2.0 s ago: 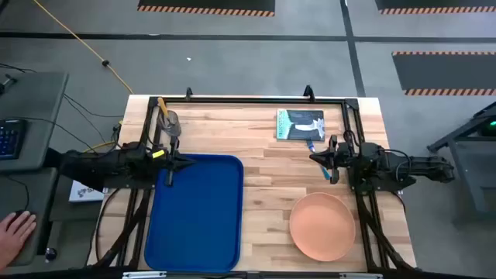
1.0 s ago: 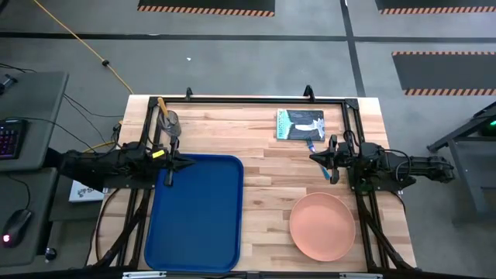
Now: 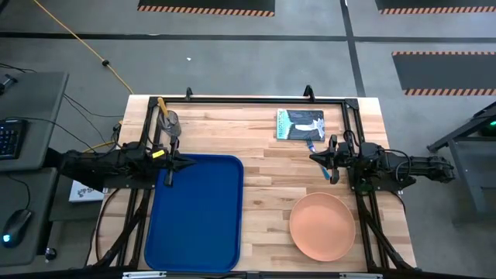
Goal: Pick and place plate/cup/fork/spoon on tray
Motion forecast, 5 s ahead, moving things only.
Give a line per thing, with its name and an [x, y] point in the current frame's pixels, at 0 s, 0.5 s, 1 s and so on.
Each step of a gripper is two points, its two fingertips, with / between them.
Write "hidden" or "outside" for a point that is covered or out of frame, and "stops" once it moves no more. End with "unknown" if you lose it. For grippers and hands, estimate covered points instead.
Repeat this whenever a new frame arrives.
peach round plate: [322, 226] [322, 226] [322, 226] [322, 226] [322, 226] [322, 226] [322, 226] [322, 226] [322, 228] [318, 234] [296, 230]
robot's right gripper: [309, 157]/[309, 157] [309, 157]/[309, 157] [309, 157]/[309, 157] [313, 150]/[313, 150] [338, 118]/[338, 118] [299, 125]/[299, 124] [321, 187]/[325, 181] [327, 198]/[331, 190] [325, 199]/[329, 192] [327, 201]/[328, 200] [308, 204]/[308, 204]

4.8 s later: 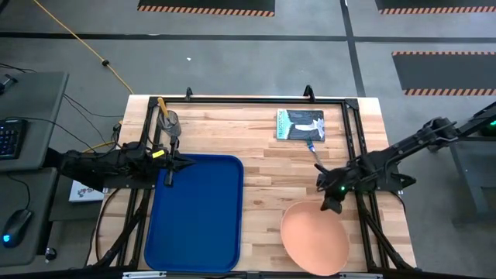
peach round plate: [315, 238] [267, 219] [226, 217] [187, 219] [191, 219] [195, 218] stops
robot's right gripper: [321, 210]/[321, 210] [285, 192]/[285, 192] [241, 203]/[241, 203] [220, 209]/[220, 209] [226, 207]/[226, 207] [227, 207]/[227, 207] [228, 205]/[233, 205] [230, 197]/[240, 192] [281, 193]/[290, 185] [316, 171]/[326, 167] [311, 155]/[320, 152]

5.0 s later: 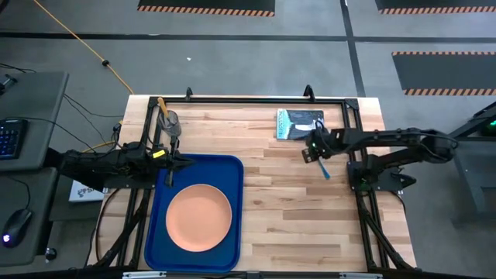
iridescent blue fork: [318, 159] [315, 160] [312, 161] [277, 154] [261, 157] [259, 157] [257, 148] [253, 139] [245, 133] [240, 129] [240, 130]
robot's left gripper: [196, 162]/[196, 162] [196, 162]/[196, 162] [196, 162]/[196, 162] [196, 162]/[196, 162] [196, 160]/[196, 160] [187, 151]/[187, 151] [171, 130]/[171, 130] [223, 143]/[224, 149] [239, 150]/[243, 160] [240, 147]/[244, 157] [239, 136]/[245, 148]
robot's right gripper: [311, 155]/[320, 152] [312, 157]/[317, 155] [313, 158]/[313, 158] [274, 151]/[274, 151] [260, 154]/[260, 154] [258, 153]/[258, 153] [257, 152]/[257, 152] [256, 130]/[256, 130] [245, 122]/[245, 122] [240, 126]/[240, 126] [240, 125]/[240, 125]

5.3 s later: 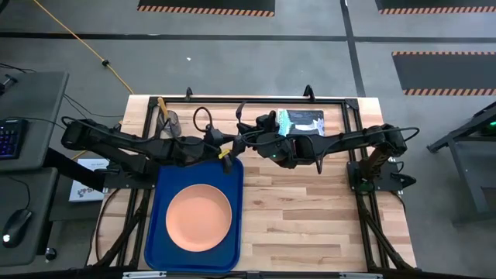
iridescent blue fork: [239, 130] [239, 132] [236, 134] [208, 156] [191, 170] [201, 179] stops
robot's left gripper: [240, 137]/[246, 147] [243, 142]/[243, 143] [239, 140]/[239, 140] [197, 177]/[197, 177] [178, 189]/[178, 189] [183, 183]/[183, 183] [184, 181]/[184, 181] [186, 179]/[186, 181] [188, 172]/[188, 176] [203, 153]/[204, 157] [199, 126]/[199, 126]
robot's right gripper: [239, 125]/[239, 125] [239, 125]/[239, 125] [241, 127]/[249, 124] [266, 132]/[277, 126] [264, 135]/[275, 129] [264, 136]/[275, 131] [263, 136]/[274, 131] [263, 136]/[274, 131] [262, 135]/[273, 130] [261, 139]/[272, 133] [263, 170]/[267, 167]

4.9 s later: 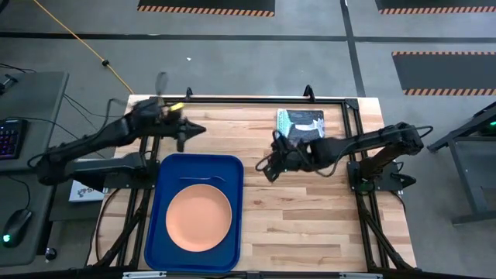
robot's left gripper: [205, 128]/[205, 129] [191, 122]/[191, 122] [191, 120]/[191, 120] [191, 120]/[191, 120] [192, 122]/[192, 122] [192, 129]/[192, 129] stops
robot's right gripper: [268, 160]/[275, 154] [228, 182]/[228, 181] [217, 181]/[217, 181] [218, 177]/[218, 177] [218, 170]/[218, 170] [219, 161]/[219, 161] [223, 163]/[223, 163] [224, 162]/[224, 162] [225, 164]/[225, 164] [224, 172]/[224, 172] [229, 156]/[229, 156]

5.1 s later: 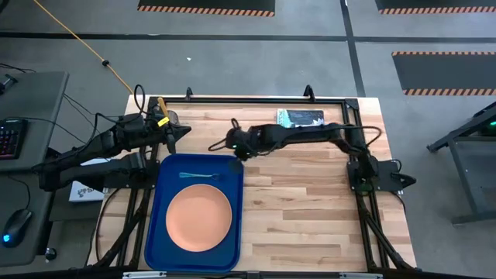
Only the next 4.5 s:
robot's left gripper: [191, 128]/[191, 128] [191, 116]/[192, 117] [166, 107]/[178, 110] [150, 104]/[164, 102] [151, 103]/[164, 100] [156, 106]/[168, 103] [158, 104]/[167, 102] [163, 105]/[167, 104] [159, 101]/[163, 100] [155, 98]/[159, 97]
robot's right gripper: [237, 153]/[237, 153] [268, 149]/[268, 149] stops

